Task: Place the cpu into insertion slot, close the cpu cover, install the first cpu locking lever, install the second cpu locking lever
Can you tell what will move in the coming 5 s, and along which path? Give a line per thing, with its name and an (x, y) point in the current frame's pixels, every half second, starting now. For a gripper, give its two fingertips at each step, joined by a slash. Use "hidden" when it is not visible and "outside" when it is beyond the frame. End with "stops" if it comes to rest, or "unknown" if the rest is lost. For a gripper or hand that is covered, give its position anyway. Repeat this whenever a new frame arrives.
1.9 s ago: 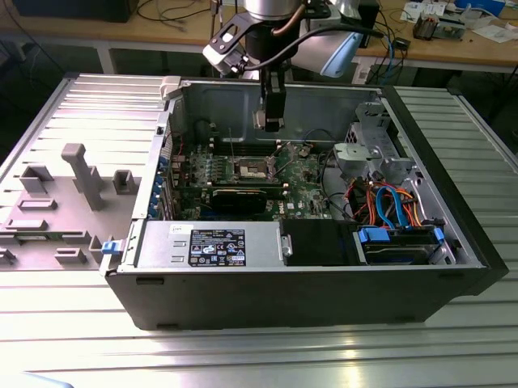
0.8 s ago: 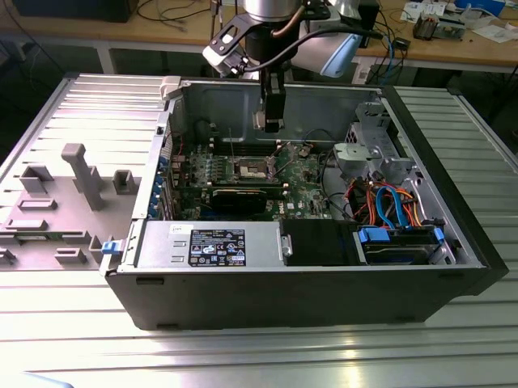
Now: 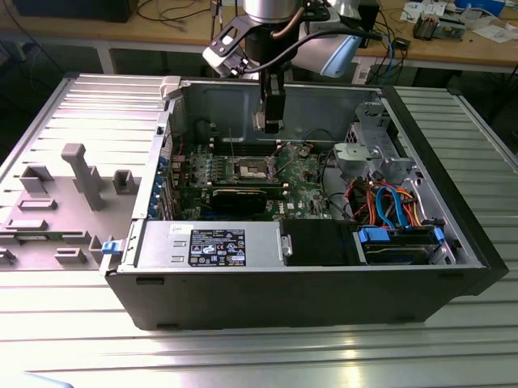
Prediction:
silver CPU chip: (269, 121) (269, 122) (268, 123) (268, 123) (268, 124) (267, 125) (266, 127) (265, 130) (264, 132) (264, 134) (263, 137)
gripper: (271, 132)/(268, 116) (271, 133)/(268, 117) (270, 133)/(268, 117) (270, 134)/(268, 118) (270, 135)/(268, 119) (270, 136)/(268, 119) (268, 138)/(266, 122) (267, 142)/(265, 126) (266, 144)/(264, 127) (265, 146)/(264, 129) (265, 148)/(263, 132)

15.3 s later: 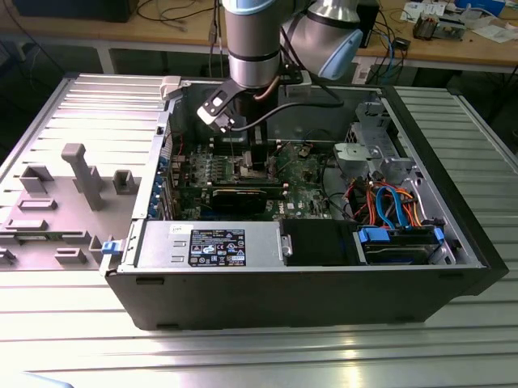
gripper: (258, 169)/(256, 153) (257, 169)/(256, 154) (256, 172)/(255, 157) (255, 174)/(254, 159) (254, 176)/(253, 161) (254, 177)/(253, 162) (254, 179)/(253, 160) (254, 179)/(253, 160) (254, 178)/(253, 158) stops

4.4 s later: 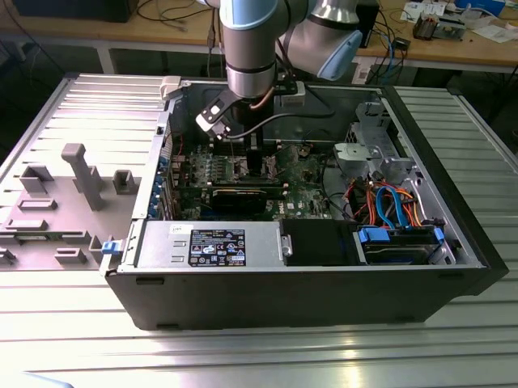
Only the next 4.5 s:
gripper: (254, 176)/(254, 156) (255, 174)/(254, 155) (255, 174)/(254, 155) (255, 174)/(254, 155) (255, 171)/(254, 152) (255, 168)/(254, 156) (254, 163)/(254, 162) stops

